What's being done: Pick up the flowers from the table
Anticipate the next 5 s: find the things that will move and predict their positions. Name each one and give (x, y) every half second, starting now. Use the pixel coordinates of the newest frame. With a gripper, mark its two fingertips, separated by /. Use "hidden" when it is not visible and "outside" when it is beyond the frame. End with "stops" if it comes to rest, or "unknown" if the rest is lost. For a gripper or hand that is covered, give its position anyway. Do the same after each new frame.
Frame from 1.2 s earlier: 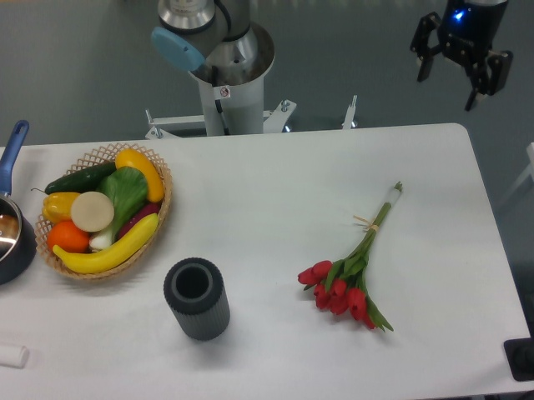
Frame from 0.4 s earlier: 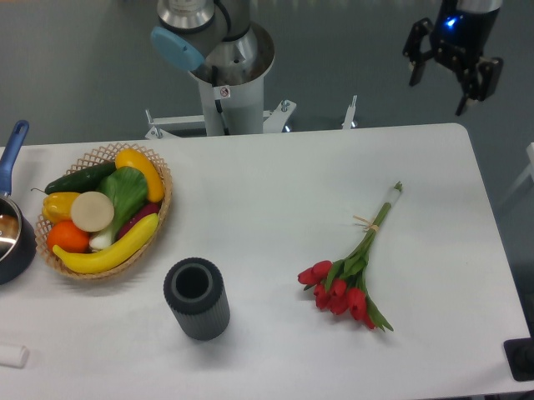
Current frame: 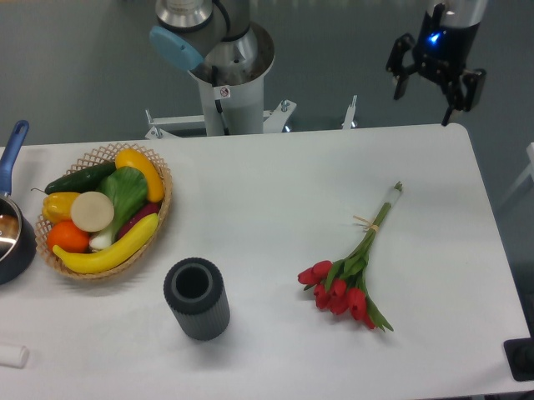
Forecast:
gripper: (445, 124)/(400, 101) (420, 146)/(376, 123) (405, 184)/(360, 162) (398, 217)/(356, 194) (394, 246)/(354, 223) (388, 269)/(348, 246) (381, 273)/(342, 250) (376, 274)/(338, 252) (372, 277)/(335, 254) (363, 275)/(338, 260) (360, 273)/(346, 265)

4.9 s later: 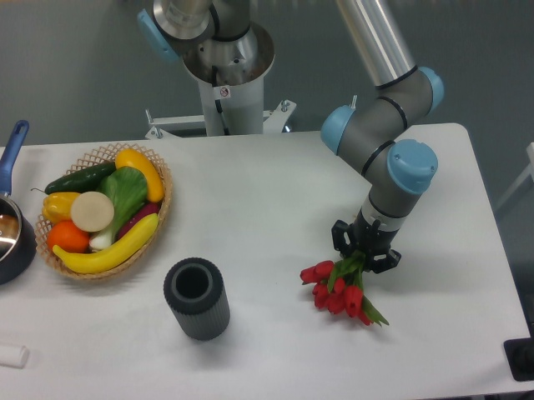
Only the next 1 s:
bouquet of red tulips: (351, 267) (359, 265) (372, 255)
gripper: (360, 273)/(343, 263) (360, 272)/(348, 265) (380, 260)/(364, 254)

